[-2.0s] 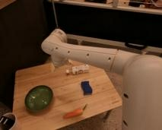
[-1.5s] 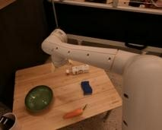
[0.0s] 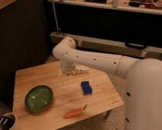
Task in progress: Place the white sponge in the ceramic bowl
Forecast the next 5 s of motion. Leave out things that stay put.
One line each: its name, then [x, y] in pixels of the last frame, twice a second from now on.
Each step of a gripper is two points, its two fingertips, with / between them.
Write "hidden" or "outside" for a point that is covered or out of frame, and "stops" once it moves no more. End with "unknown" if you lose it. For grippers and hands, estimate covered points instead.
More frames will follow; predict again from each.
robot's right gripper: [77, 72]/[60, 79] [88, 87]/[73, 91] [95, 92]/[80, 94] [95, 92]/[80, 94] [95, 92]/[80, 94] [95, 92]/[80, 94] [95, 91]/[80, 94] [91, 90]/[76, 94] [91, 88]/[76, 94] stops

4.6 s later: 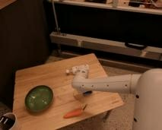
blue sponge: [87, 88] [87, 88] [87, 88] [87, 88] [87, 88] [87, 88] [87, 88] [86, 88] [86, 88] [86, 89] [86, 85]
robot's right gripper: [91, 88]/[76, 94] [91, 88]/[76, 94] [91, 88]/[76, 94] [92, 85]/[76, 91] [92, 86]/[76, 90] [89, 91]/[76, 94] [87, 91]/[80, 93] [86, 91]/[80, 93] [86, 92]/[82, 93] [84, 92]/[83, 92] [84, 90]/[83, 90]

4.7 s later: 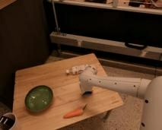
blue sponge: [86, 89] [85, 82] [83, 76] [78, 71] [73, 73] [62, 80] [36, 96] [26, 101] [38, 96] [42, 97] [40, 99]
robot's right gripper: [84, 92]/[83, 92] [84, 87]/[83, 87] [82, 78]/[81, 78] [77, 76]/[76, 76] [74, 77]/[73, 78] [60, 88]/[59, 88] [40, 100]/[36, 106] [33, 96]/[20, 113] [42, 83]/[28, 99] [46, 79]/[32, 94] [46, 79]/[32, 94]

